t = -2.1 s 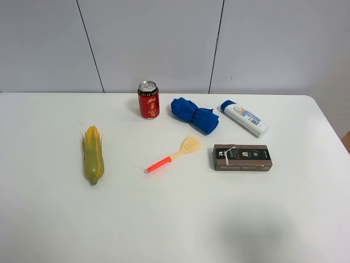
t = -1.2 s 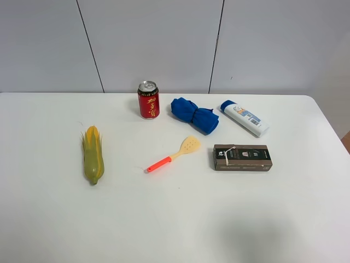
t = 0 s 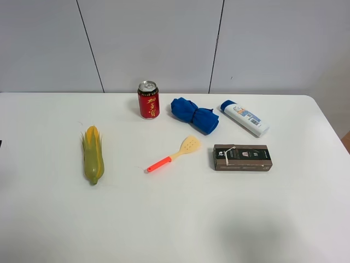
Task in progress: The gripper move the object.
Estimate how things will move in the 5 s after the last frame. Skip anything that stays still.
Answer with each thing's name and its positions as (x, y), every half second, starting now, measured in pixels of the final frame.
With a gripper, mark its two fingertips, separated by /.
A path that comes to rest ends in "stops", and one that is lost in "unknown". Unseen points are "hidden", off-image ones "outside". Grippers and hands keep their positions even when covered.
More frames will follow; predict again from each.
yellow spatula with red handle: (176, 155) (176, 155) (176, 155) (176, 155) (176, 155) (176, 155) (176, 155) (175, 153) (172, 147) (157, 128) (106, 114)
black robot gripper: outside outside (112, 106)/(103, 88) (137, 128)/(130, 113) (162, 150)/(156, 138) (170, 164)/(164, 153) (167, 172)/(159, 158) (166, 169)/(159, 157) (163, 157)/(160, 151) (148, 139)/(144, 134) (103, 126)/(97, 120)

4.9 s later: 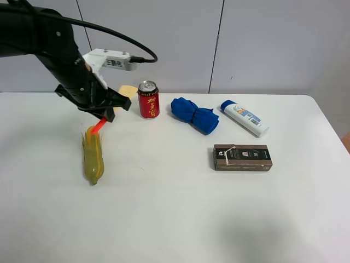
yellow spatula with red handle: (114, 108) (66, 142) (74, 184) (76, 197) (77, 206) (80, 212) stops
black robot gripper: (110, 120)/(105, 115) (64, 155)/(58, 151) (63, 195)/(60, 189) (57, 203)/(56, 196) (58, 212)/(58, 205) (62, 220)/(61, 210) (62, 203)/(59, 190) (59, 163)/(55, 152) (57, 122)/(52, 113) outside outside

